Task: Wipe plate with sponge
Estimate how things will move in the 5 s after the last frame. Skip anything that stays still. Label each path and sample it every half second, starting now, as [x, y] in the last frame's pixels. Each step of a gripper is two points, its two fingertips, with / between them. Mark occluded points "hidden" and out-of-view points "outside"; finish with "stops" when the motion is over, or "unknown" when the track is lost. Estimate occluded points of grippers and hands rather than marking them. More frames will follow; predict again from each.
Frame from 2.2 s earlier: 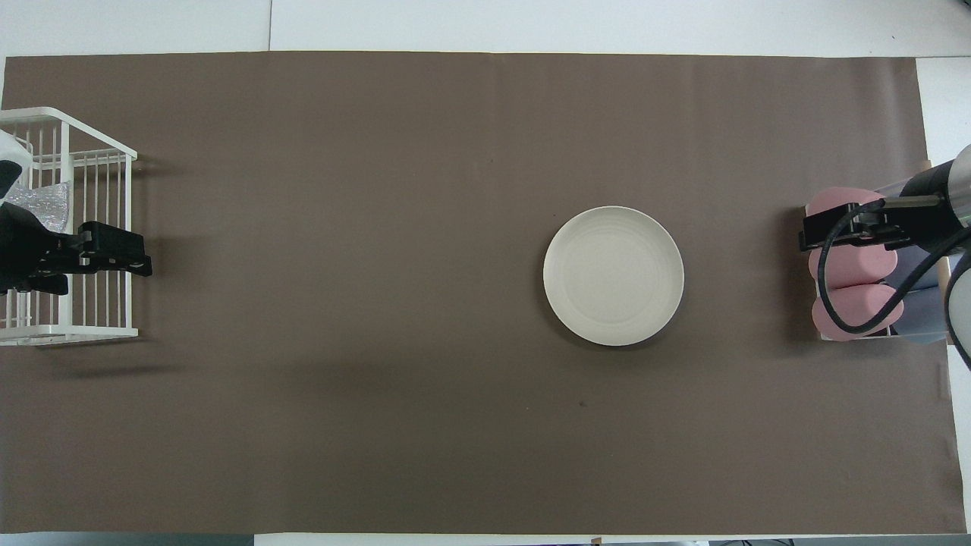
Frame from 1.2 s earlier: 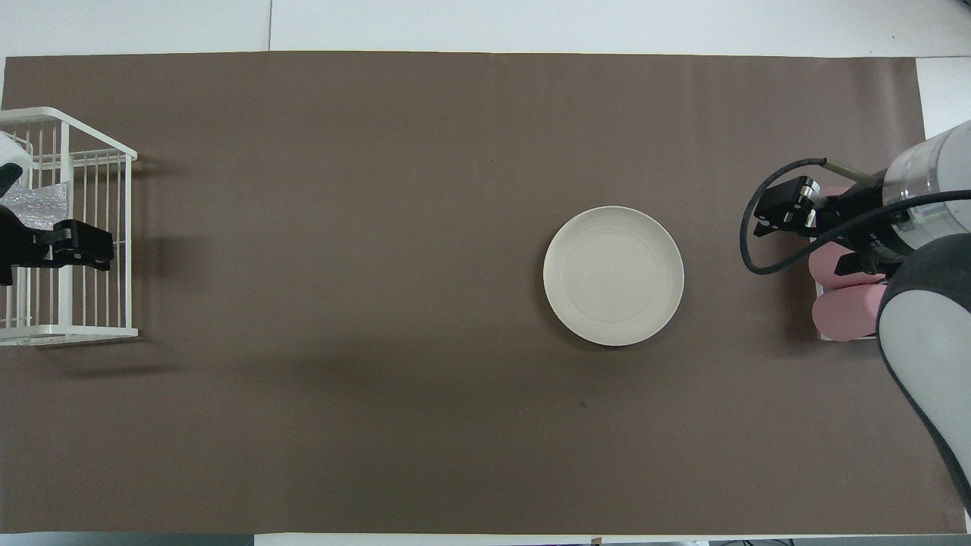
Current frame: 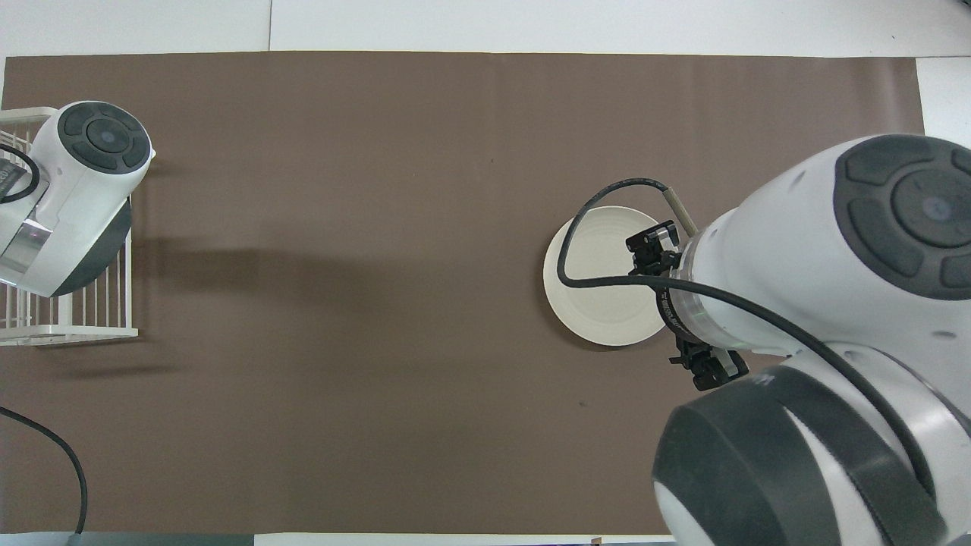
silver mesh sponge: hidden hidden hidden hidden [239, 215] [330, 249] [385, 283] [407, 306] [413, 309] [415, 312] [421, 316]
robot's left gripper: [79, 216]/[6, 216] [49, 216]/[44, 216] [46, 207]/[42, 207] [126, 200]/[123, 202] [219, 199]/[217, 201] [310, 255]/[310, 257] [370, 283]/[370, 284] [386, 305]/[385, 306] [391, 307]/[390, 308] stops
robot's right gripper: [678, 352]/[639, 276] [662, 362]/[630, 284] [622, 372]/[595, 292] [560, 343]/[539, 267] [548, 349]/[530, 273] [522, 353]/[509, 276] [485, 342]/[468, 268] [467, 328]/[448, 258] [446, 341]/[427, 271] [435, 322]/[428, 297] [431, 315]/[429, 307]

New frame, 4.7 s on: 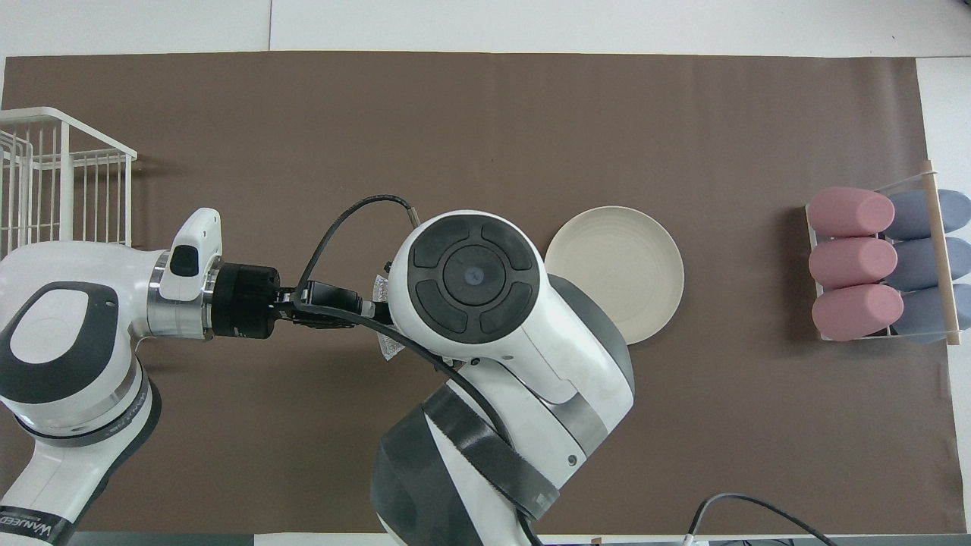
silver mesh sponge: [416, 314] [425, 316] [530, 280] [561, 293] [568, 304] [619, 290] [607, 296] [595, 298] [610, 294] [607, 295] [564, 303]
robot's left gripper: [392, 312]/[392, 312] [395, 311]/[392, 317] [384, 305]/[379, 320] [348, 314]/[334, 324] [288, 313]/[254, 320] [241, 316]/[193, 314] [234, 319]/[183, 316] [233, 318]/[182, 316] [233, 316]/[181, 316] [230, 309]/[177, 312] [229, 307]/[177, 311]
robot's right gripper: [431, 316]/[428, 306] [437, 320]/[435, 312] [550, 264]/[548, 257] [576, 287]/[573, 281] [583, 298]/[580, 292] [640, 277]/[637, 272] [621, 284]/[618, 279] [585, 297]/[582, 292] [641, 274]/[638, 269] [631, 278]/[628, 273] [576, 297]/[574, 291]

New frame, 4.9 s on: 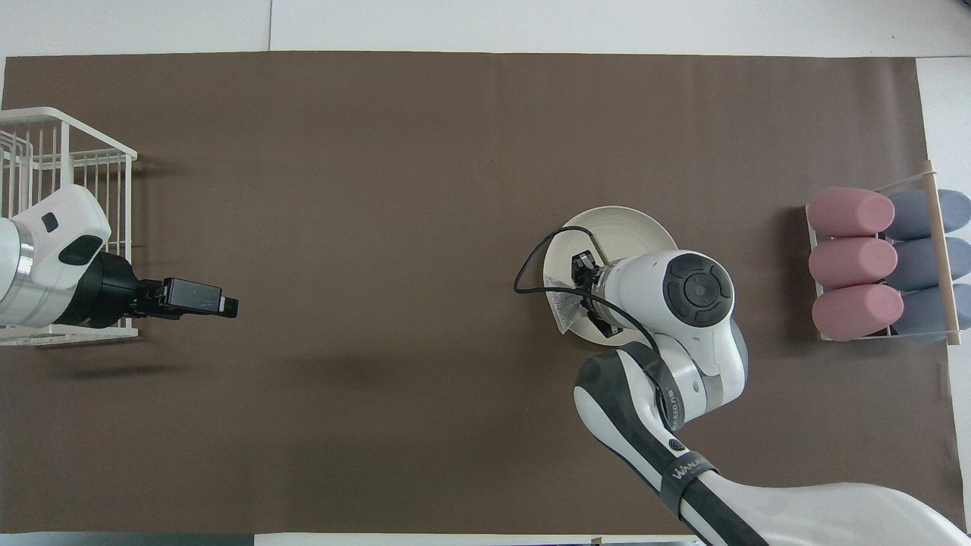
silver mesh sponge: [566, 305] [543, 291] [498, 289] [465, 296] [454, 302] [454, 302] [454, 302] [453, 302] [438, 295] [397, 288] [294, 288]
robot's left gripper: [230, 308]/[177, 311] [228, 304]/[175, 308] [249, 295]/[204, 304] [302, 290]/[281, 303] [375, 291]/[363, 305] [429, 306]/[410, 315] [441, 311]/[428, 316] [443, 314]/[442, 314] [441, 312]/[440, 312] [381, 295]/[380, 296] [293, 298]/[291, 299]
robot's right gripper: [579, 297]/[577, 291] [559, 286]/[557, 280] [534, 273]/[532, 266] [478, 305]/[476, 297] [479, 304]/[477, 295] [478, 303]/[476, 294] [478, 302]/[476, 294] [478, 302]/[476, 294] [512, 312]/[495, 268] [687, 294]/[624, 244] [785, 306]/[702, 289]

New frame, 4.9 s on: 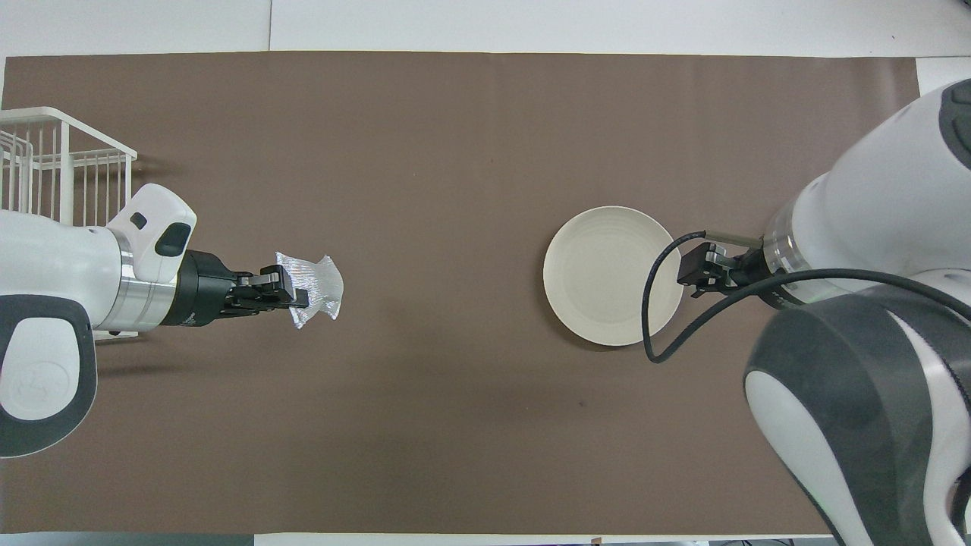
silver mesh sponge: [309, 288] [163, 288] hidden hidden hidden hidden hidden hidden [32, 223] [29, 215] [27, 208]
robot's left gripper: [304, 298]/[301, 299] [163, 292]/[159, 293] [33, 265]/[28, 264] [0, 230]/outside [14, 231]/[9, 231] [30, 229]/[26, 229] [54, 228]/[16, 226] [86, 226]/[3, 225] [115, 199]/[31, 212] [85, 216]/[2, 243] [85, 284]/outside
robot's right gripper: [780, 309]/[697, 289] [821, 284]/[738, 285] [882, 252]/[801, 262] [927, 239]/[845, 245] [934, 229]/[851, 235] [932, 223]/[849, 228] stops

